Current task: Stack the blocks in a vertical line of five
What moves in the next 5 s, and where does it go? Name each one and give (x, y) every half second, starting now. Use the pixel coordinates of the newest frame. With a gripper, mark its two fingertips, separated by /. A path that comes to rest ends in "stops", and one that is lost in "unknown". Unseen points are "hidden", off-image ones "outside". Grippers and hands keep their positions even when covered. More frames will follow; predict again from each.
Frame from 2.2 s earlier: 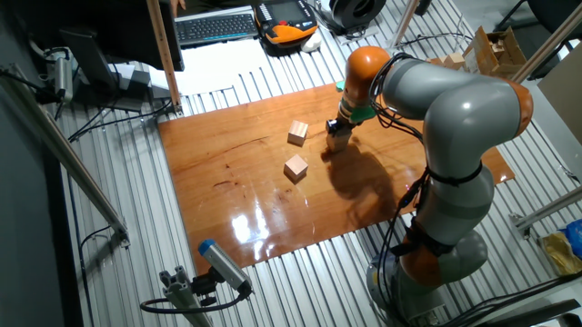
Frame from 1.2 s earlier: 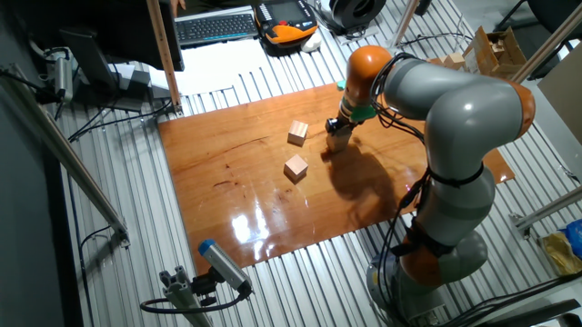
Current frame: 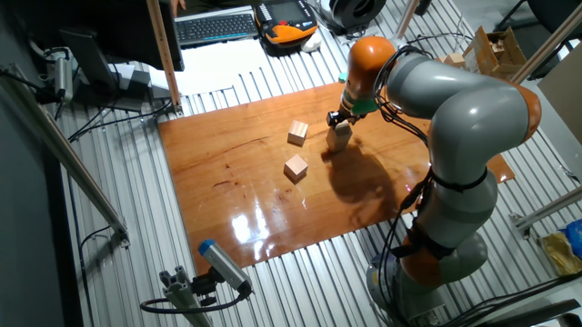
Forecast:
gripper: (333, 126)/(350, 123) (333, 126)/(350, 123) (328, 126)/(346, 122) (323, 130)/(339, 127) (322, 134)/(335, 132) (326, 136)/(332, 135) (326, 140)/(326, 140) stops

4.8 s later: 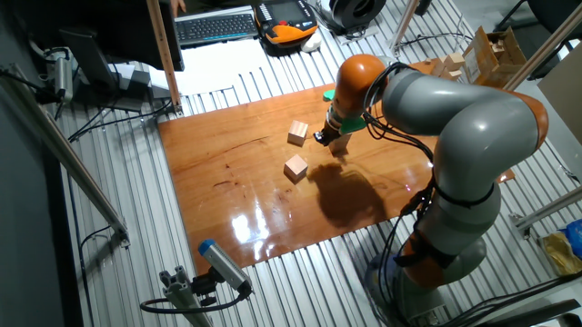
gripper: (324, 143)/(324, 143) (321, 144)/(325, 143) (313, 146)/(321, 144) (308, 148)/(320, 144) (304, 151)/(315, 144) (295, 157)/(311, 149) (293, 158)/(309, 150) (289, 160)/(306, 152) (286, 161)/(307, 151) stops

